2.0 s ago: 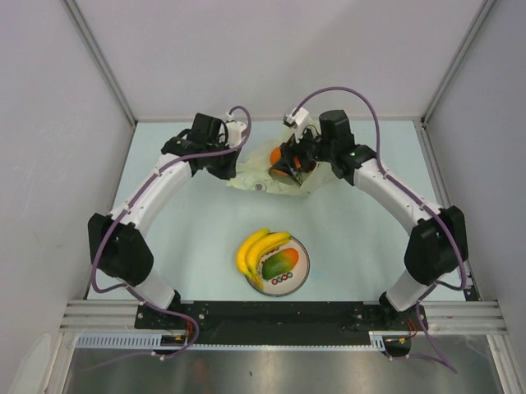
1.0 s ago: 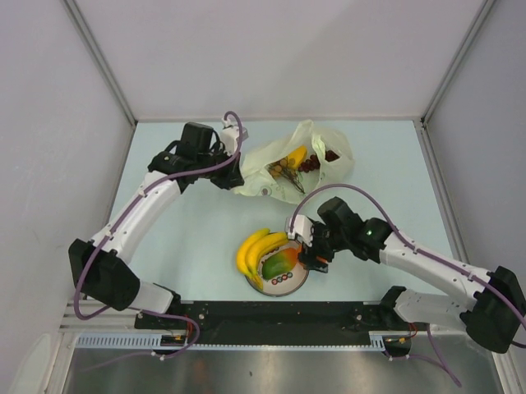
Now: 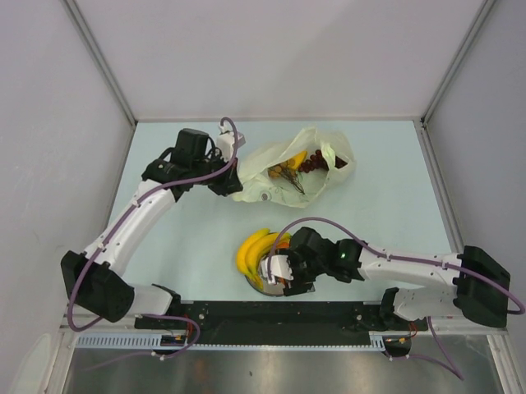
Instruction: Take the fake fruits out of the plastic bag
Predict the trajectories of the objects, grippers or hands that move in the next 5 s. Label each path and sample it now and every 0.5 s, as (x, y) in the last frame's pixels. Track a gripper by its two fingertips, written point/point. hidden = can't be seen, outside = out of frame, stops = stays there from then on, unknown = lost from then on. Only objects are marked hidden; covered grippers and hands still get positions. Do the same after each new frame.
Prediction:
pale green plastic bag: (297, 168) (301, 172) (306, 175) (306, 176) (309, 173) (301, 176) (301, 174) (298, 170) stops
yellow bell pepper: (294, 158) hidden hidden hidden (294, 163) (296, 166) (293, 163) (293, 160) (293, 162) (294, 164) (296, 173)
robot's left gripper: (243, 188)/(243, 188) (242, 190)/(242, 190) (240, 195)/(240, 195) (240, 198)/(240, 198) (248, 189)/(248, 189) (258, 194)/(258, 194) (251, 198)/(251, 198) (250, 190)/(250, 190) (251, 190)/(251, 190) (246, 188)/(246, 188) (247, 183)/(247, 183)
robot's right gripper: (291, 287)/(286, 263) (284, 294)/(275, 272) (274, 298)/(264, 276) (278, 299)/(266, 270) (264, 235)/(274, 204) (307, 184)/(322, 174) (298, 161)/(315, 157) (284, 153)/(306, 153) (283, 157)/(304, 160) (286, 156)/(302, 158) (287, 170)/(303, 165)

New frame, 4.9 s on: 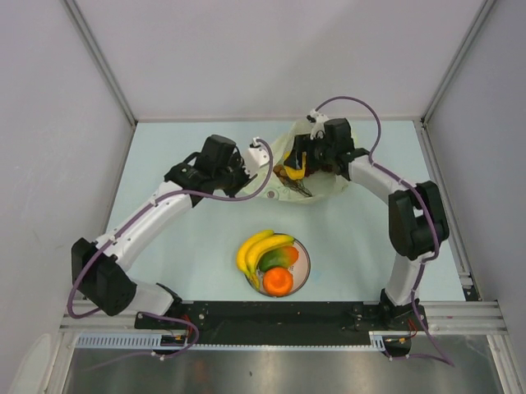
pale green plastic bag: (301, 167) (302, 166) (314, 174) (311, 177) stops
yellow bell pepper: (295, 166) (293, 188) (304, 250) (304, 269) stops
robot's left gripper: (246, 184)/(246, 184) (254, 183)/(254, 183) (253, 193)/(253, 193) (253, 200)/(253, 200) (255, 198)/(255, 198) (255, 197)/(255, 197) (256, 197)/(256, 197) (257, 198)/(257, 198) (258, 198)/(258, 198) stops
robot's right gripper: (286, 163)/(302, 160) (287, 196)/(301, 179) (306, 264)/(306, 238) (312, 282)/(302, 259) (312, 283)/(298, 264) (309, 278)/(294, 262) (307, 278)/(293, 264) (307, 279)/(292, 263) (316, 279)/(302, 261) (309, 247)/(313, 217) (306, 181)/(316, 170)

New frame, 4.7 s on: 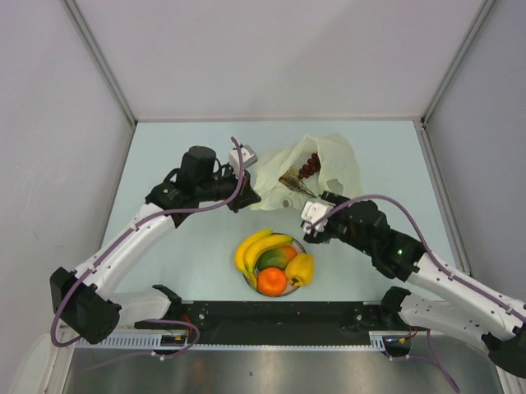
brown longan bunch with twigs: (295, 181) (295, 183) (296, 184) (296, 185) (295, 184) (296, 182) (299, 182) (298, 183) (298, 183) (300, 180) (306, 178)
robot's left gripper: (260, 198)/(260, 198) (256, 202)/(256, 202) (251, 207)/(251, 207) (253, 202)/(253, 202) (253, 199)/(253, 199) (253, 197)/(253, 197) (255, 195)/(255, 195) (256, 195)/(256, 195) (255, 196)/(255, 196) (254, 195)/(254, 195) (256, 191)/(256, 191)
robot's right gripper: (307, 221)/(318, 196) (311, 178)/(322, 168) (306, 164)/(318, 154) (301, 189)/(306, 184) (298, 202)/(308, 191) (301, 192)/(306, 188) (306, 178)/(306, 178) (299, 188)/(304, 182) (295, 191)/(305, 180) (302, 185)/(302, 185) (306, 173)/(306, 173)

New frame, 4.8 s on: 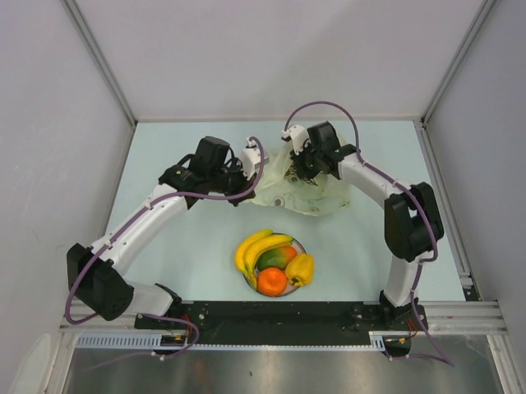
pale green plastic bag: (302, 177) (300, 173) (303, 170) (308, 169) (302, 171) (298, 172) stops
brown longan bunch with twigs: (300, 172) (314, 185) (309, 215) (289, 253) hidden hidden hidden (276, 251) (276, 251) (277, 252) (275, 259)
robot's left gripper: (255, 195)/(255, 195) (258, 182)/(258, 182) (256, 181)/(256, 181) (250, 184)/(250, 184) (232, 175)/(232, 175) (232, 175)/(232, 175) (234, 176)/(234, 176) (236, 176)/(236, 176) (235, 177)/(235, 177) (229, 177)/(229, 177) (227, 178)/(227, 178)
robot's right gripper: (300, 172)/(300, 172) (326, 188)/(326, 188) (329, 215)/(329, 215) (300, 243)/(300, 243) (282, 248)/(282, 248) (284, 263)/(276, 237) (292, 219)/(304, 191) (291, 223)/(303, 195) (281, 254)/(287, 225) (279, 252)/(283, 229) (275, 259)/(274, 257)

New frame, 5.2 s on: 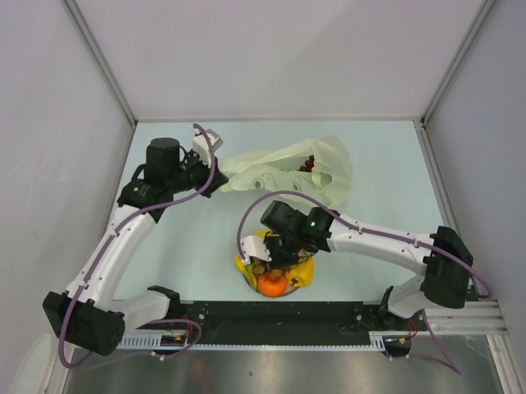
pale green plastic bag: (296, 172) (295, 172) (295, 172) (296, 172) (296, 169) (297, 163) (300, 157) (302, 160) (305, 159) (309, 159) (309, 160)
robot's left gripper: (227, 178)/(227, 178) (229, 179)/(229, 179) (227, 179)/(227, 179) (236, 179)/(236, 179) (251, 192)/(251, 192) (262, 181)/(262, 181) (270, 177)/(270, 177) (269, 176)/(269, 176) (270, 176)/(270, 176) (270, 171)/(270, 171) (269, 171)/(269, 171)
robot's right gripper: (275, 264)/(274, 263) (274, 265)/(274, 263) (277, 274)/(268, 248) (288, 207)/(293, 191) (294, 172)/(302, 166) (323, 155)/(336, 150) (298, 162)/(306, 155) (312, 163)/(318, 157) (309, 150)/(309, 150) (306, 141)/(306, 141) (308, 147)/(308, 147)

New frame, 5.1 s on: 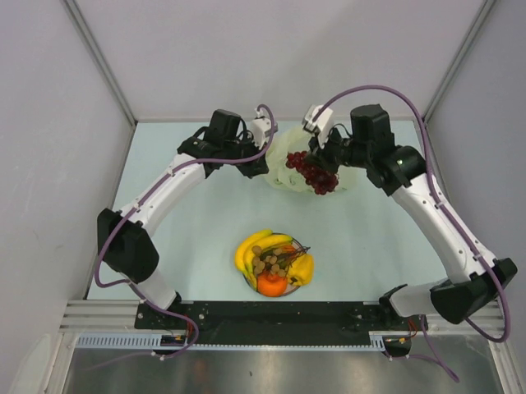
pale green plastic bag: (309, 160) (305, 164) (303, 169) (303, 173) (303, 176) (303, 178) (303, 179) (303, 179) (303, 180) (303, 179) (301, 176)
dark red grape bunch: (313, 172) (299, 214) (289, 231) (276, 244) (269, 253) stops
robot's left gripper: (269, 171)/(269, 171) (261, 174)/(261, 174) (254, 181)/(254, 181) (249, 182)/(249, 182) (248, 183)/(248, 183) (248, 184)/(248, 184) (248, 185)/(248, 185) (248, 185)/(248, 185) (248, 185)/(248, 185) (249, 185)/(249, 185) (251, 162)/(251, 162)
robot's right gripper: (305, 157)/(305, 157) (295, 205)/(295, 205) (286, 222)/(286, 222) (274, 235)/(274, 235) (265, 249)/(265, 249) (264, 257)/(264, 257) (265, 262)/(265, 261) (271, 273)/(266, 262) (274, 273)/(267, 255) (276, 267)/(270, 249) (293, 198)/(301, 182)

